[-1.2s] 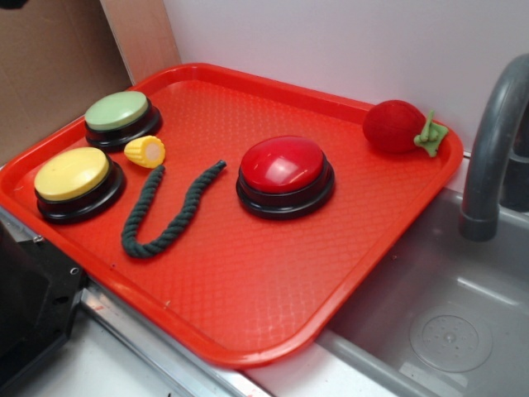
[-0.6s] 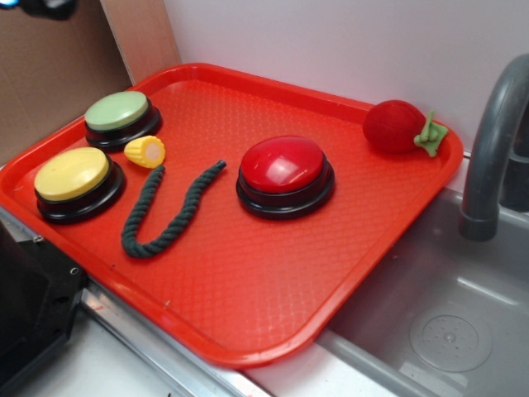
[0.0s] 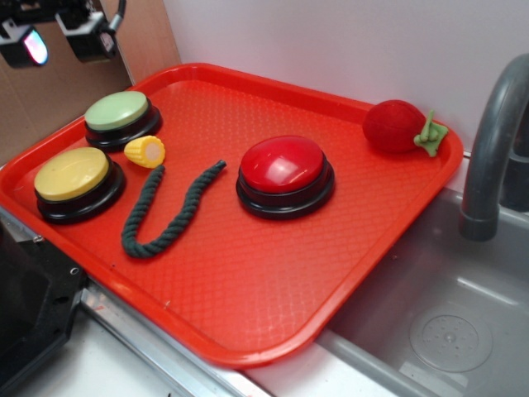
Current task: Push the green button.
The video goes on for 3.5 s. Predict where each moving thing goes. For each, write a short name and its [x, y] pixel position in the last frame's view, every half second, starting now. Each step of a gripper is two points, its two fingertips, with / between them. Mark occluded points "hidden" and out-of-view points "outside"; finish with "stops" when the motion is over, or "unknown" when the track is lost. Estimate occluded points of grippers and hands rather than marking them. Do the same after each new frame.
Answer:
robot's right gripper: [43, 54]/[99, 48] [69, 96]/[122, 88] [83, 109]/[135, 107] [92, 109]/[143, 108] [80, 94]/[132, 92] [72, 82]/[124, 78] [61, 68]/[116, 64] [64, 57]/[119, 54]

